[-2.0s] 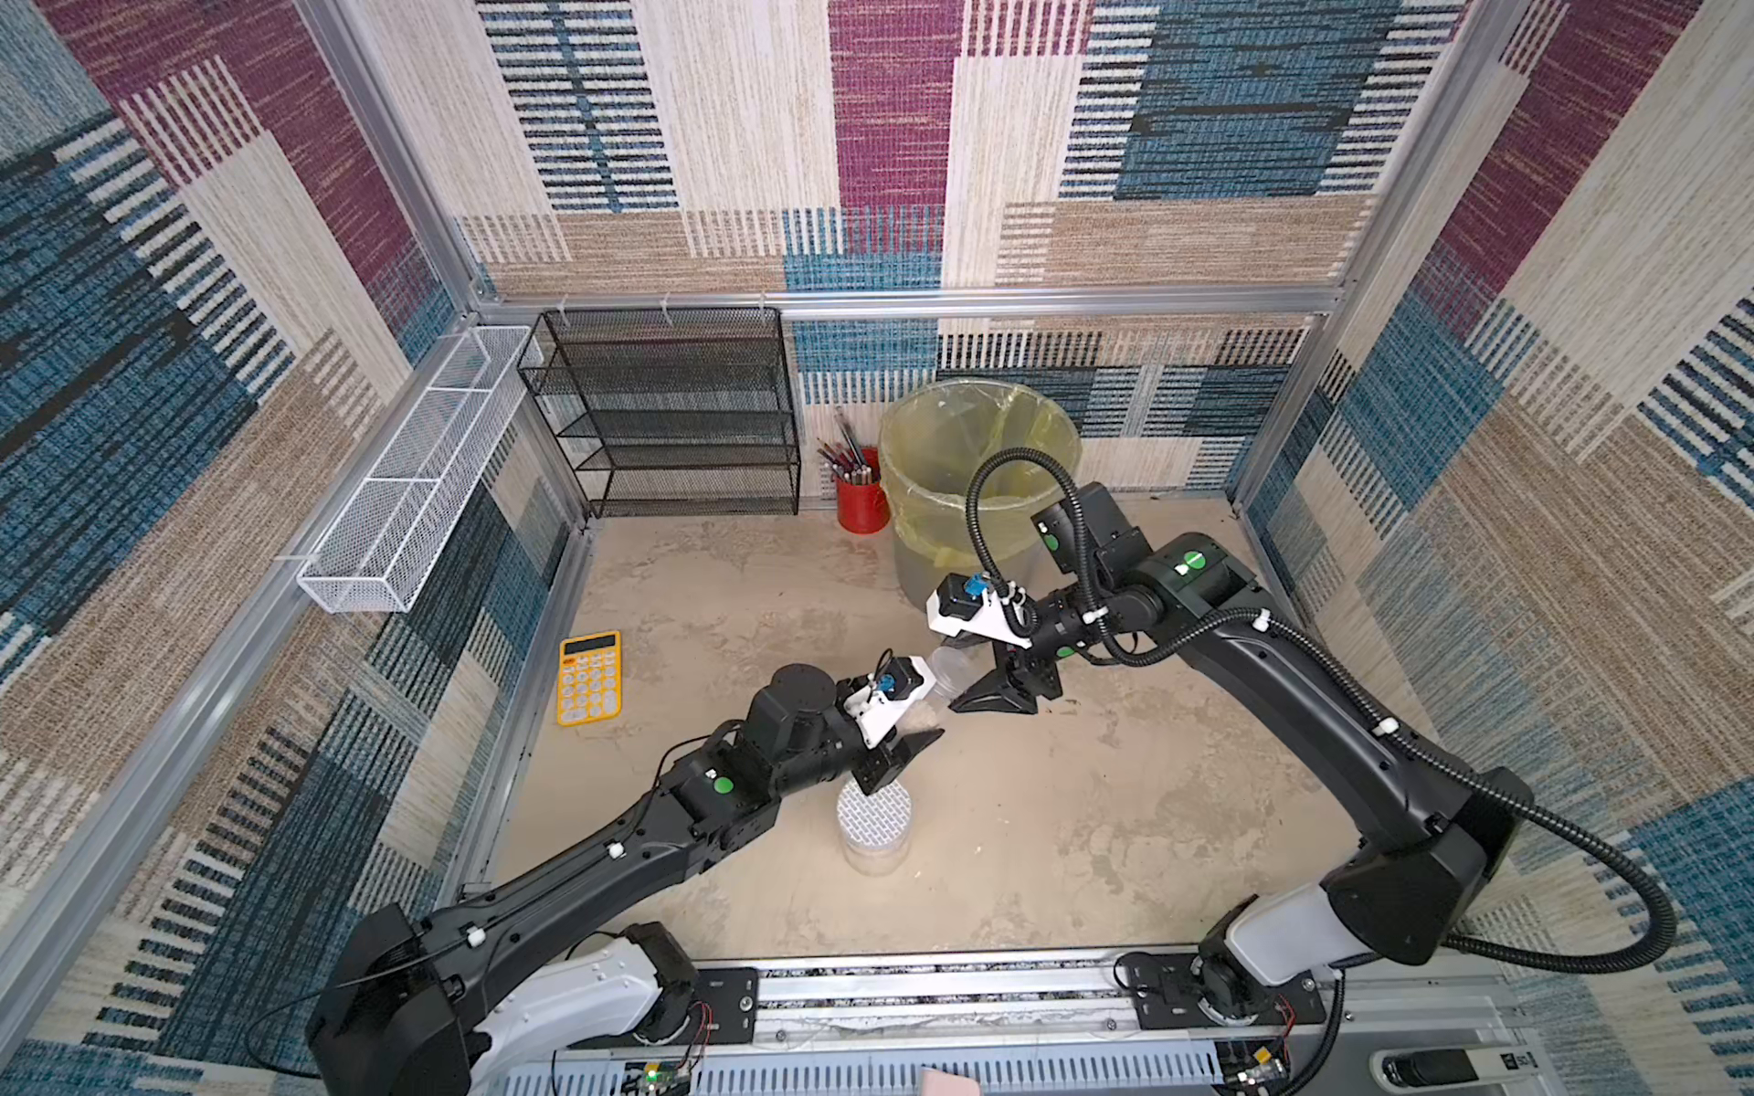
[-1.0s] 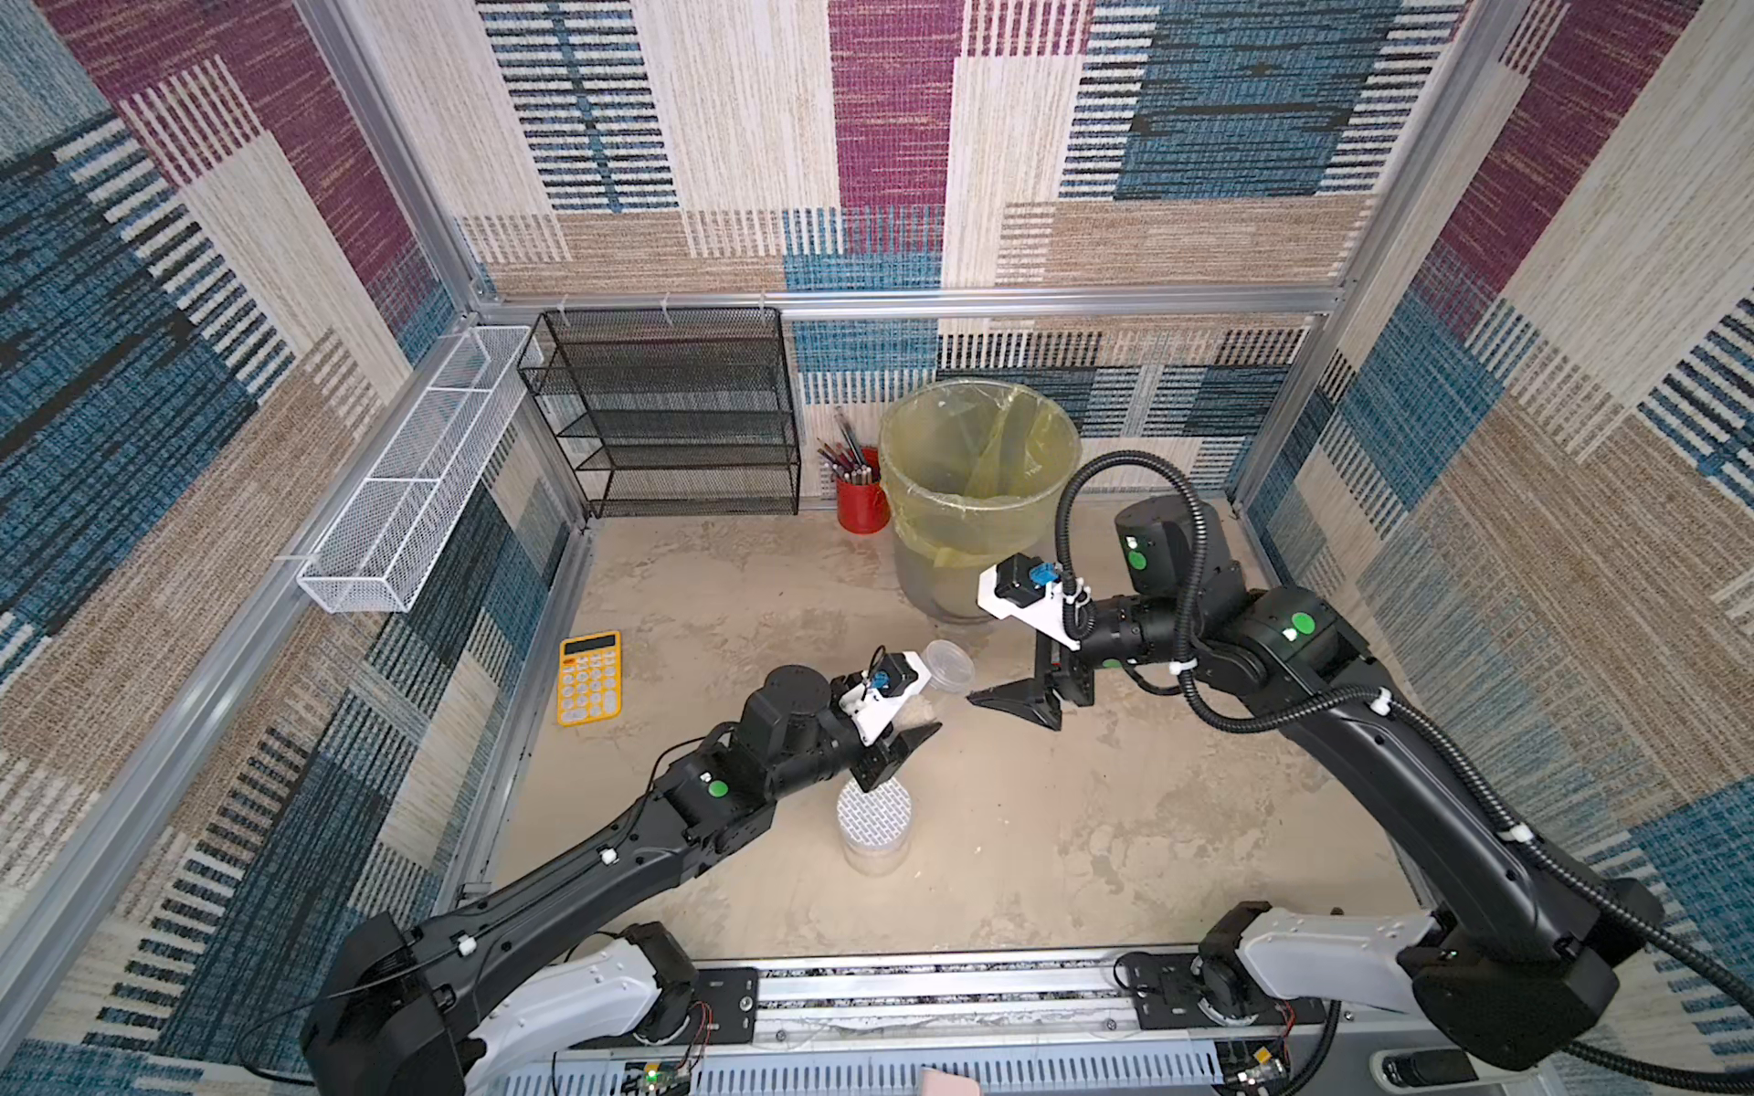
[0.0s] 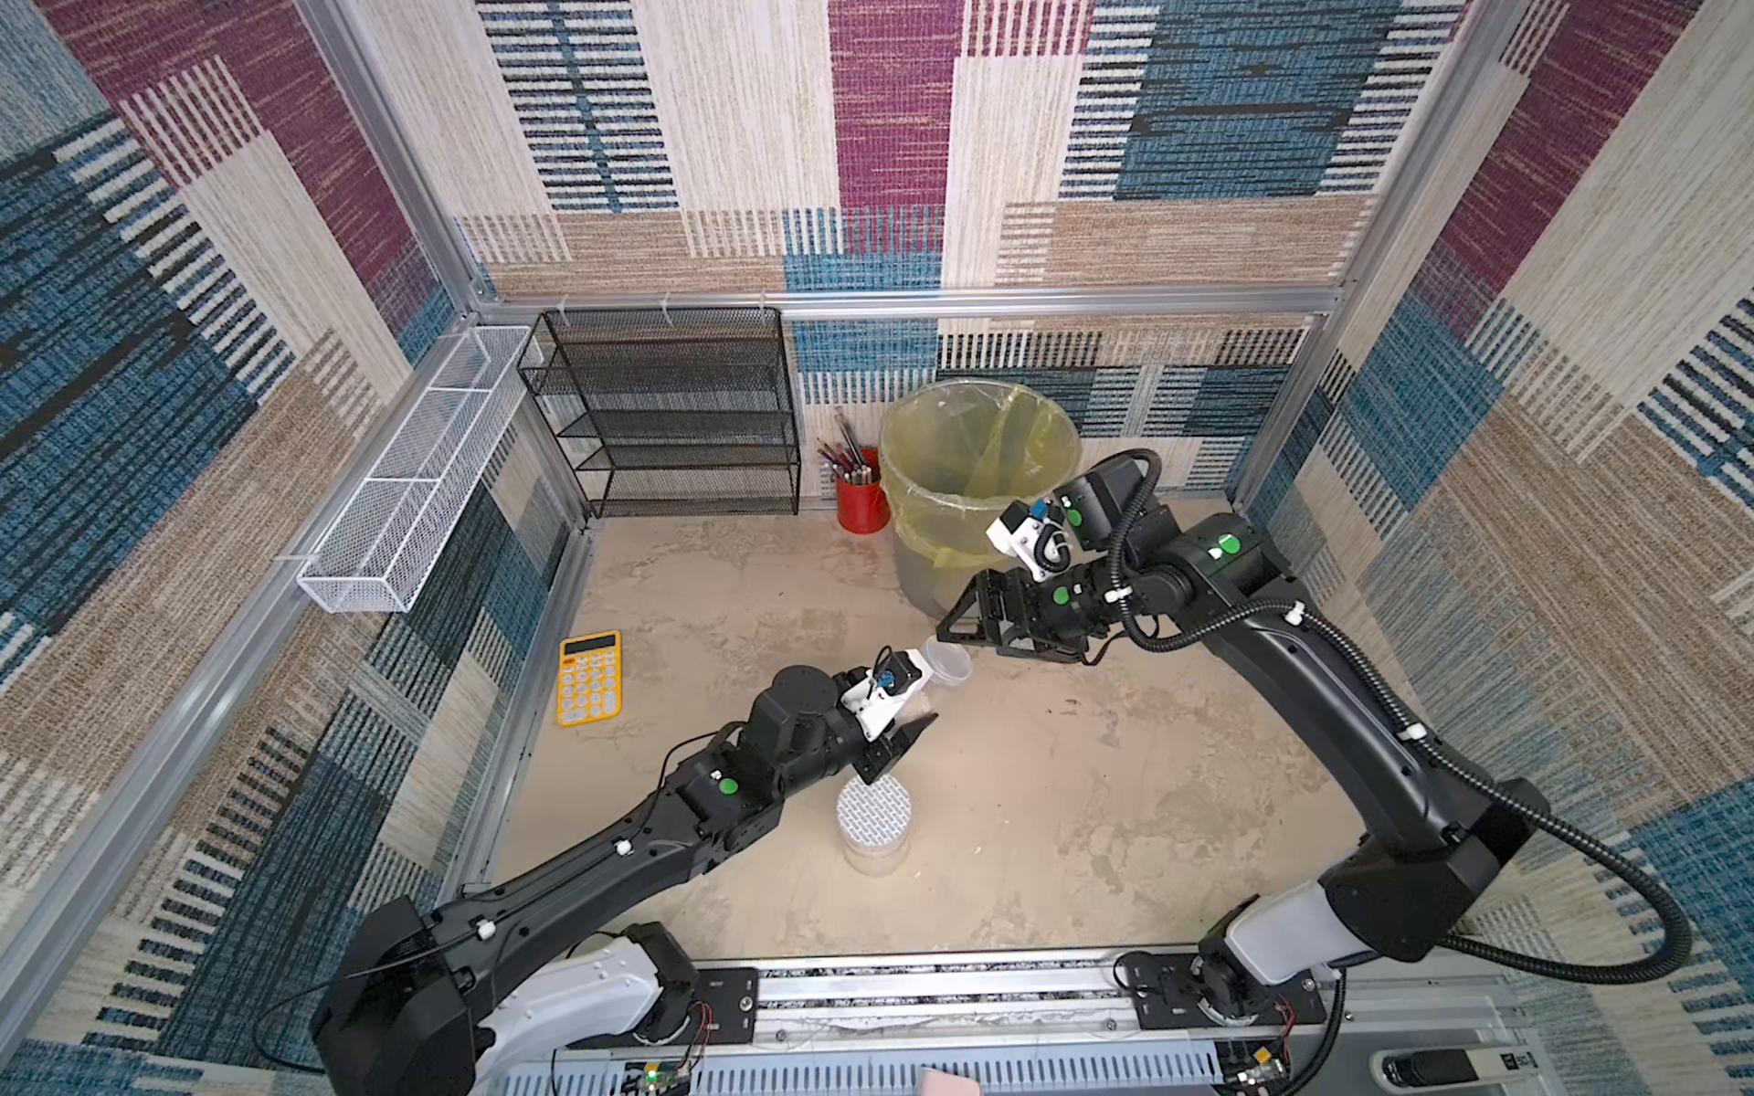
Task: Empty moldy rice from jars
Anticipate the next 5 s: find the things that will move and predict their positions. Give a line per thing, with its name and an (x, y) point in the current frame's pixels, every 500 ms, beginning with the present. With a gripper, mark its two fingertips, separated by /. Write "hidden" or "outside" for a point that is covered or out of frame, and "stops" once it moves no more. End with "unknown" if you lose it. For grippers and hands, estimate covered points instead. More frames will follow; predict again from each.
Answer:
robot's right gripper: (939, 635)/(995, 649) (928, 641)/(979, 649) (930, 653)/(977, 657) (929, 661)/(969, 663) (935, 661)/(970, 661) (936, 661)/(965, 653) (933, 666)/(955, 647) (934, 667)/(947, 635) (941, 659)/(945, 622) (946, 669)/(947, 631) (932, 656)/(934, 609)

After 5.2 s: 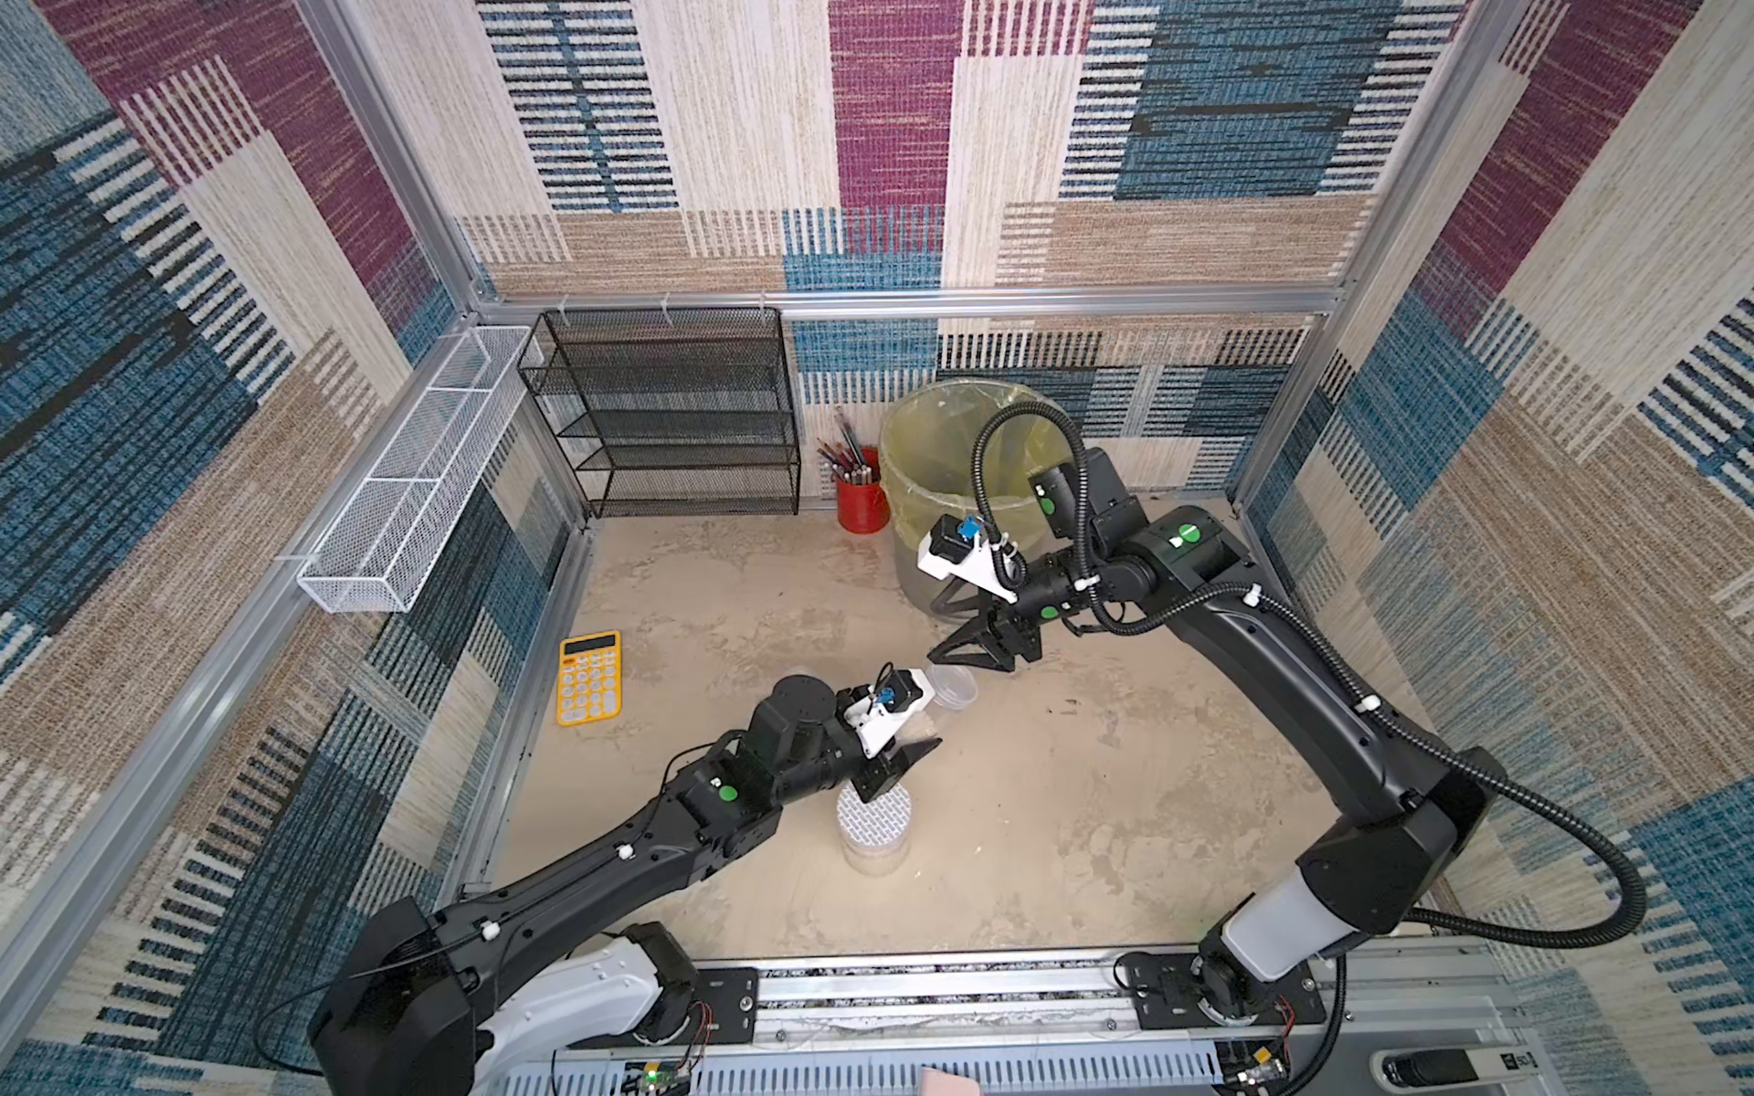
robot's right gripper: (932, 656)/(935, 610) (949, 595)/(984, 559) (941, 629)/(995, 642) (926, 644)/(987, 663) (928, 656)/(983, 670) (924, 660)/(979, 666) (925, 667)/(972, 671) (923, 681)/(962, 683) (927, 673)/(961, 671) (919, 669)/(944, 653) (932, 653)/(945, 630)

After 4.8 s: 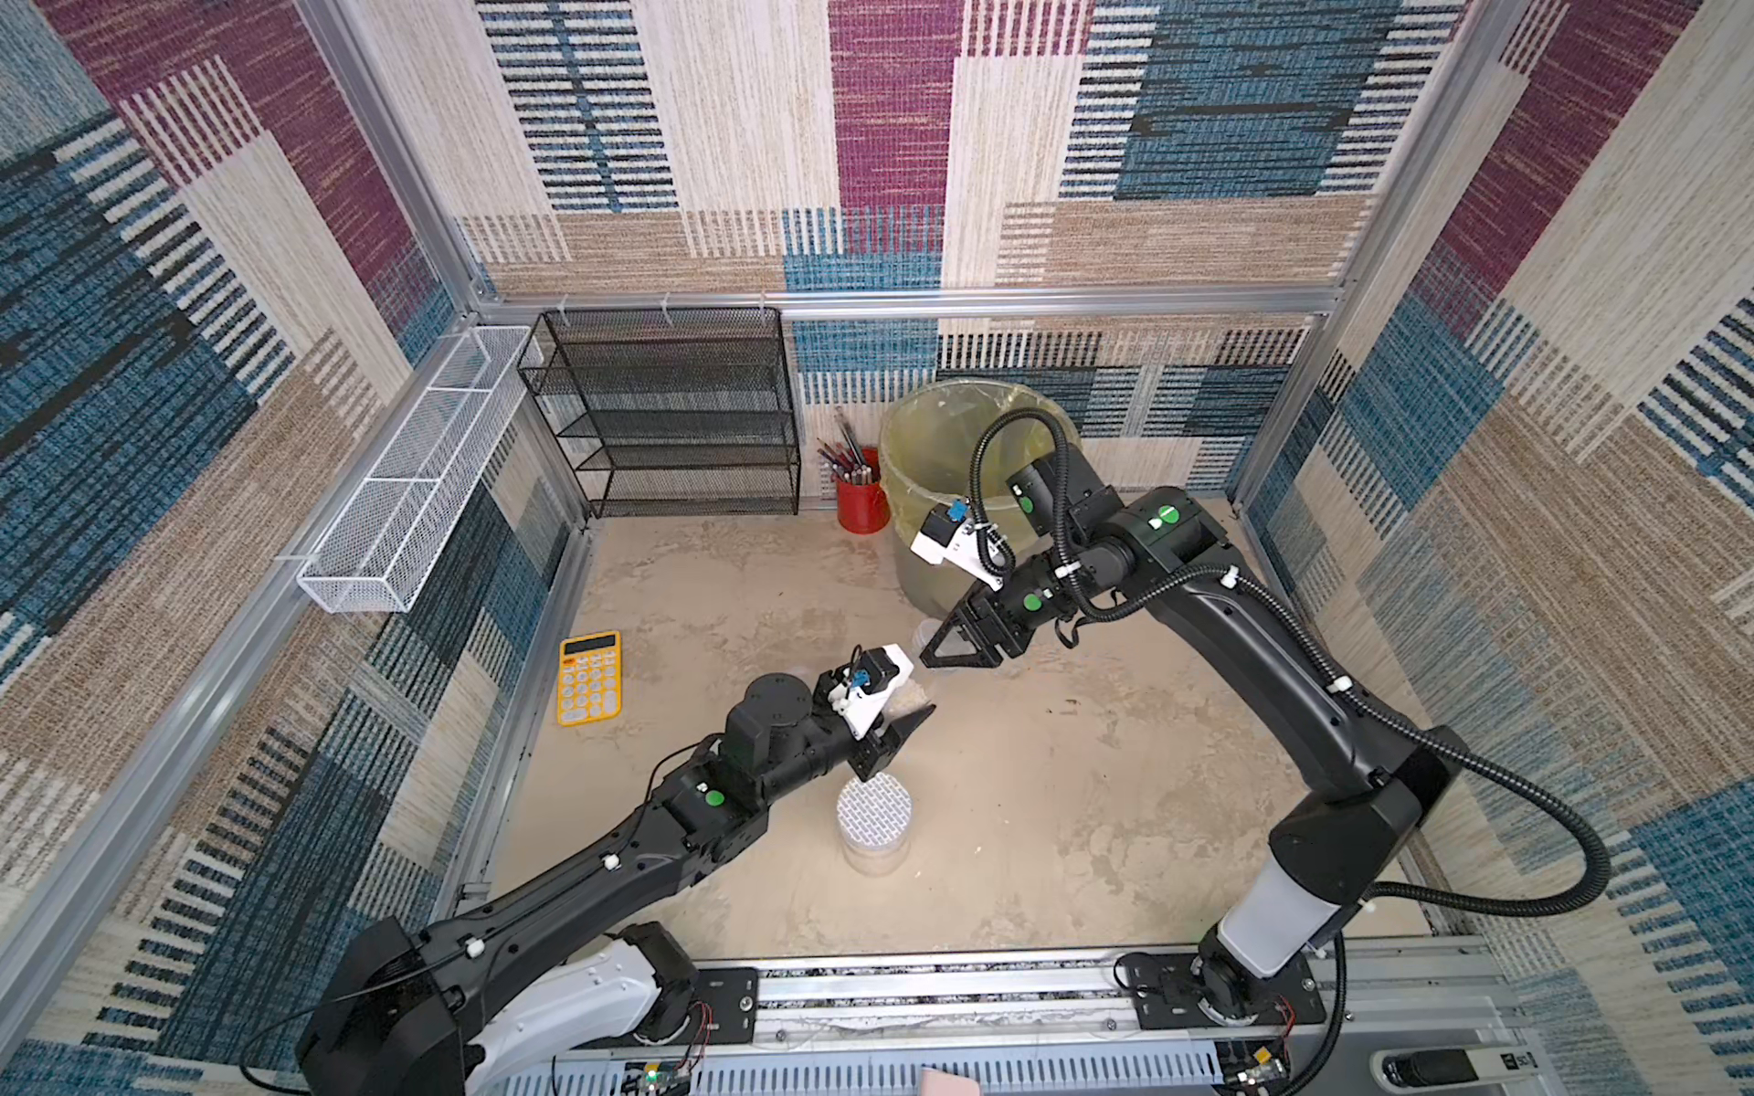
clear lidded rice jar: (910, 674) (910, 671) (911, 683) (912, 695) (916, 703) (931, 697) stops
robot's left gripper: (905, 674)/(933, 712) (908, 674)/(936, 712) (908, 677)/(935, 714) (908, 710)/(931, 749) (898, 694)/(924, 732) (913, 672)/(937, 713) stops
robot's right gripper: (926, 655)/(943, 634) (936, 659)/(943, 631) (937, 661)/(940, 627) (931, 653)/(939, 615) (968, 656)/(1004, 647) (967, 643)/(1009, 663) (966, 652)/(1006, 673) (968, 663)/(1002, 680) (970, 671)/(994, 682) (973, 673)/(995, 677) (966, 669)/(984, 661)

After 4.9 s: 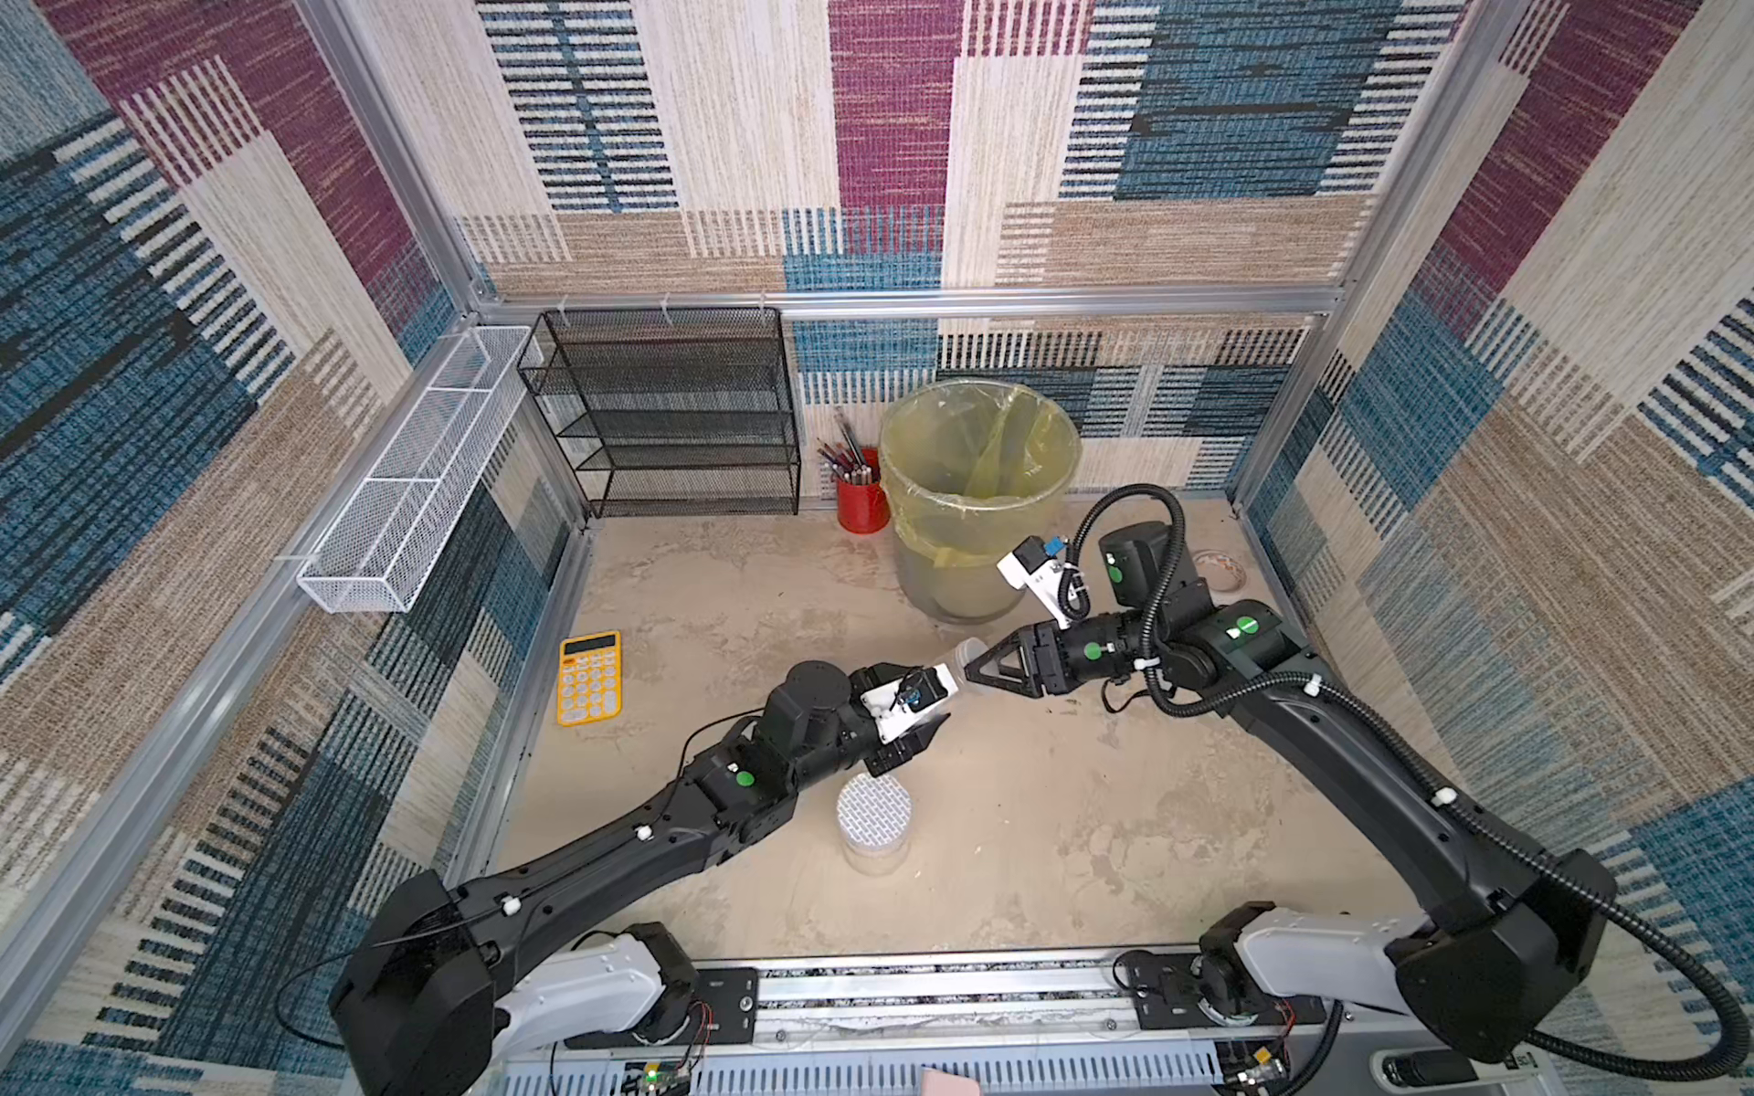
robot's right gripper: (968, 671)/(985, 664) (957, 652)/(970, 630) (980, 646)/(1010, 633) (994, 663)/(1029, 681) (966, 665)/(1006, 684) (963, 669)/(1002, 686) (956, 671)/(996, 685) (954, 678)/(985, 689) (952, 682)/(981, 690) stops

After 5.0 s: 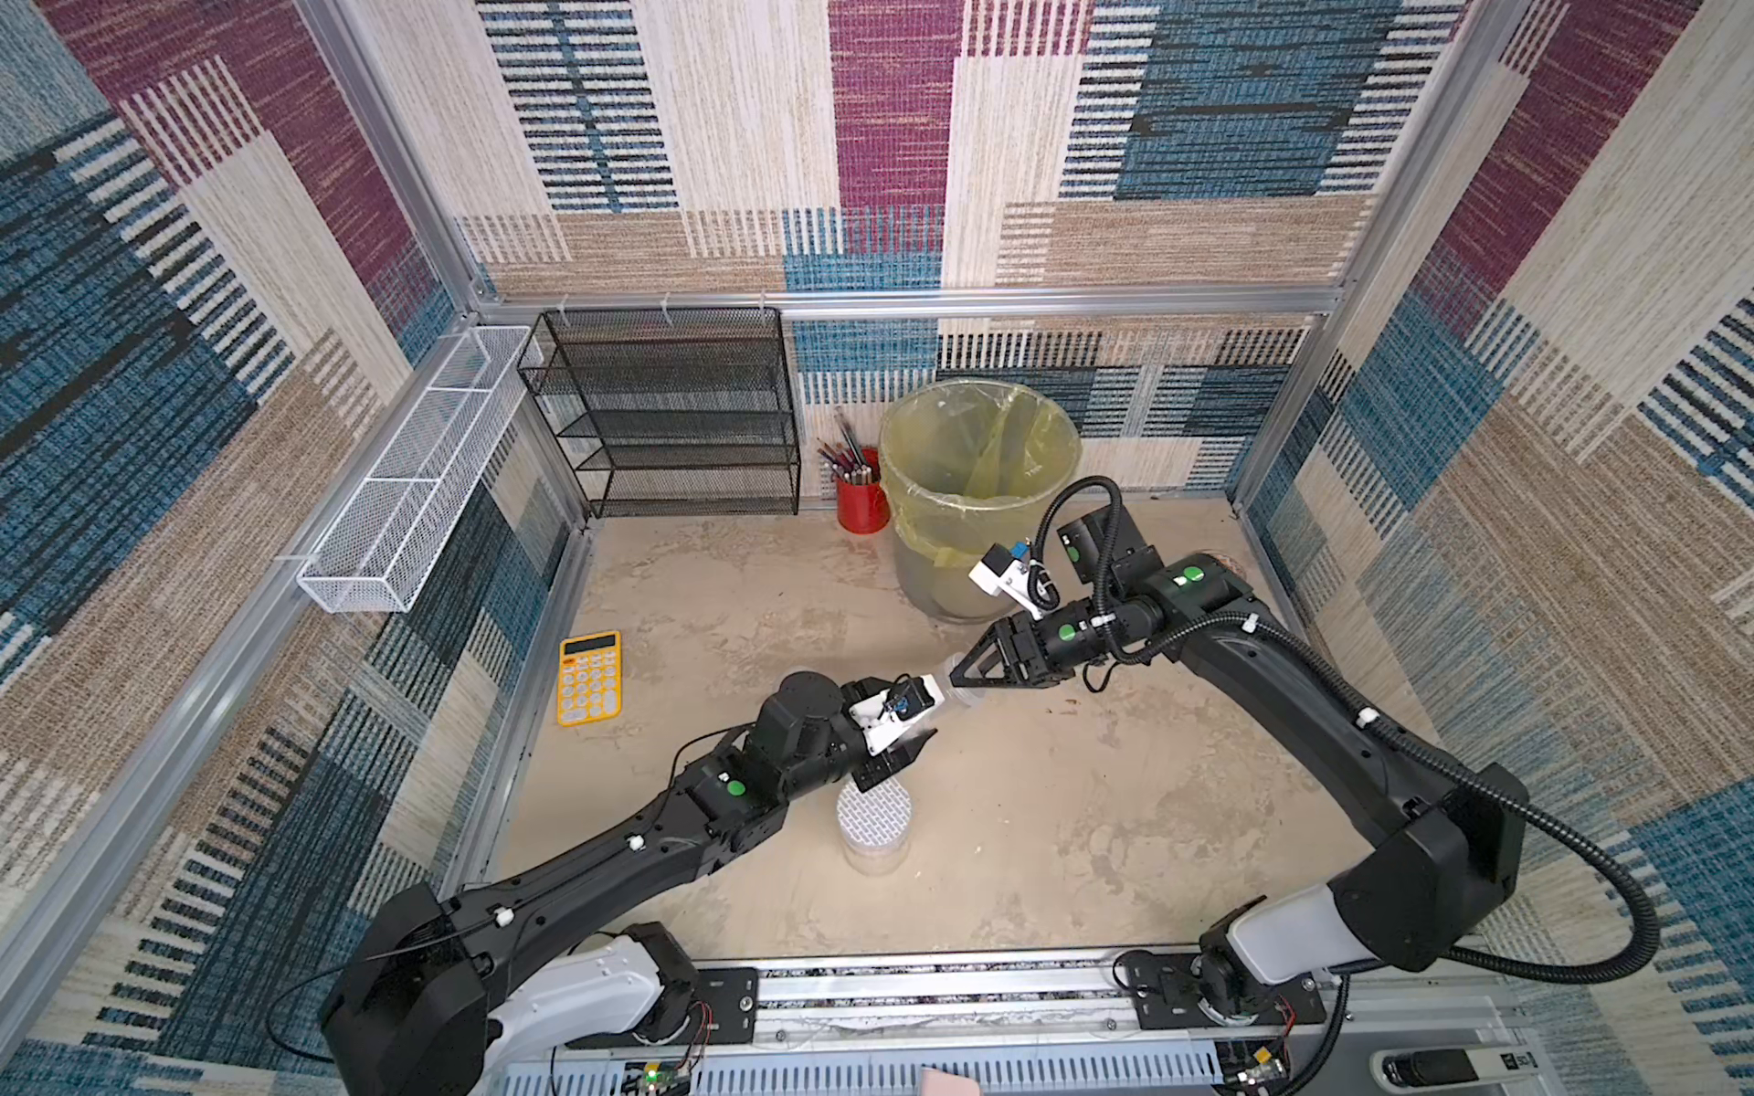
robot's right gripper: (953, 679)/(973, 680) (951, 665)/(976, 664) (973, 642)/(1010, 648) (961, 663)/(1001, 680) (955, 669)/(997, 686) (953, 672)/(993, 686) (949, 676)/(987, 689) (950, 679)/(982, 689) (953, 683)/(980, 691) (950, 688)/(970, 689) (950, 679)/(970, 674)

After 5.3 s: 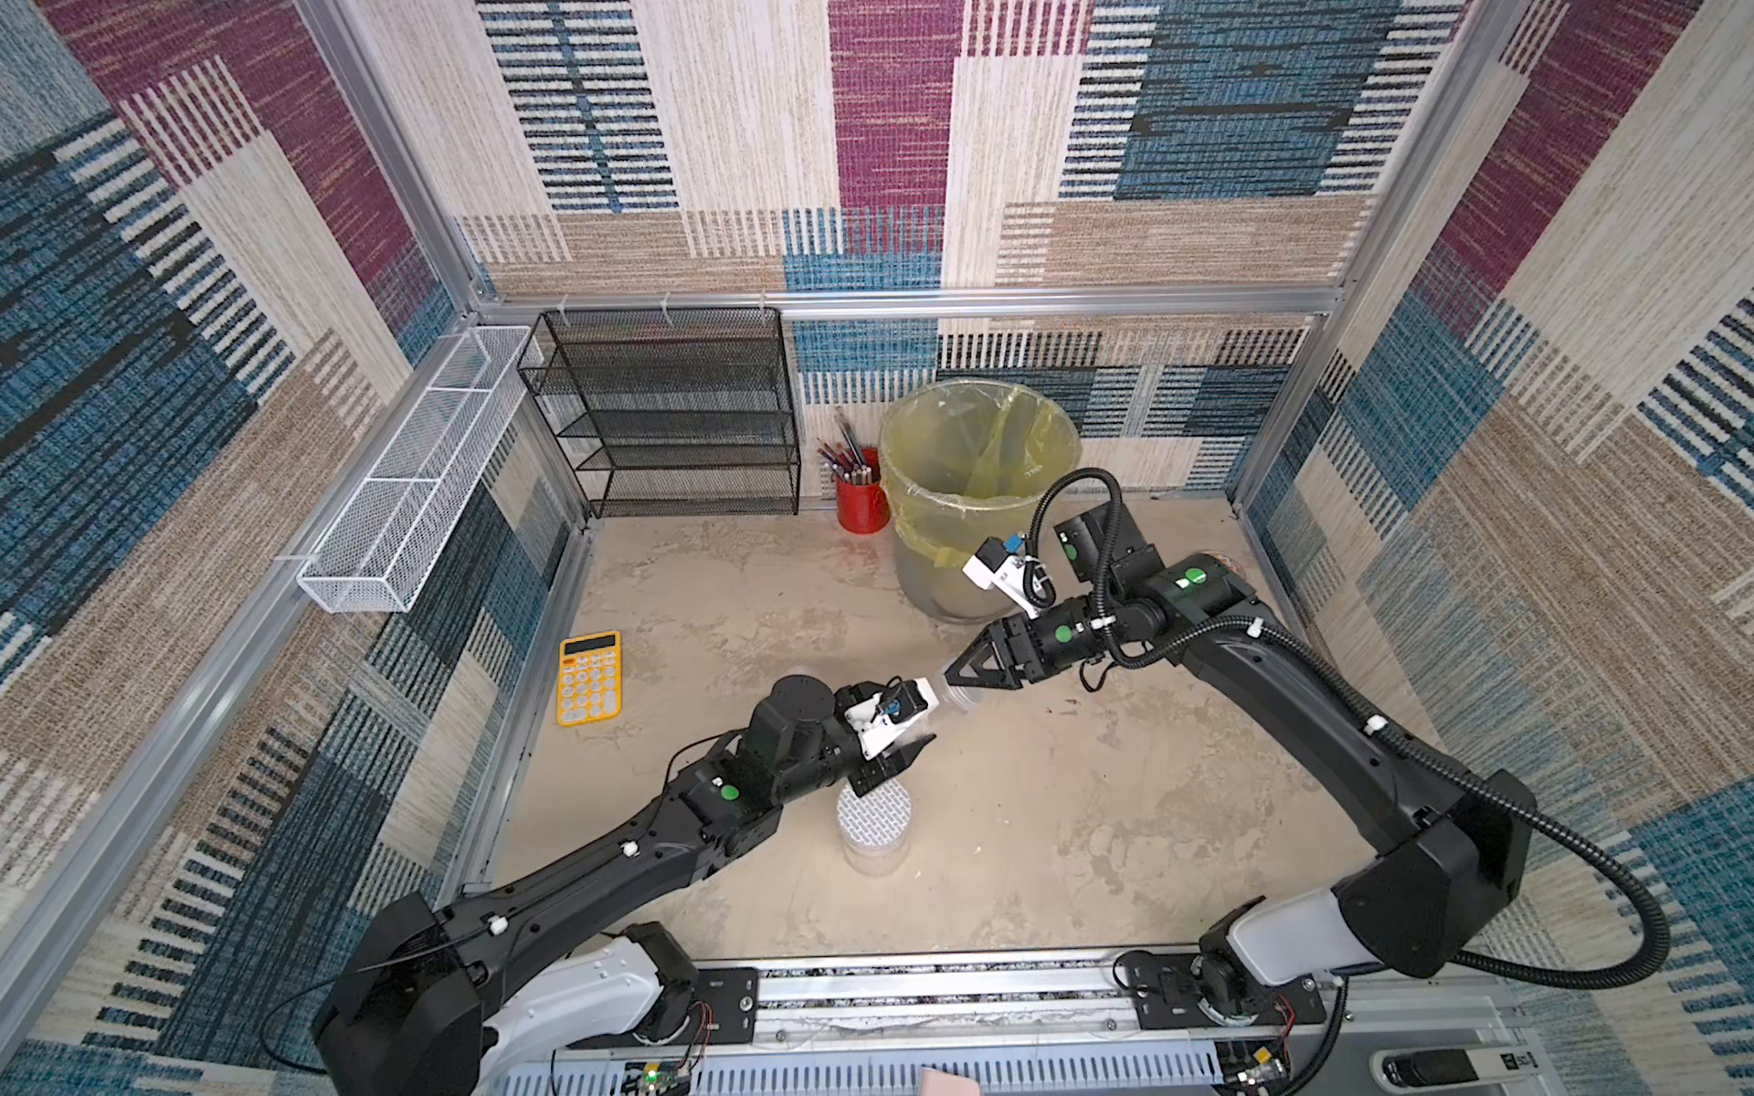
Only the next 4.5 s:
robot's right gripper: (948, 678)/(971, 671) (954, 653)/(989, 651) (965, 664)/(1005, 686) (945, 656)/(987, 681) (942, 665)/(980, 688) (944, 673)/(972, 687) (935, 675)/(954, 670) stops

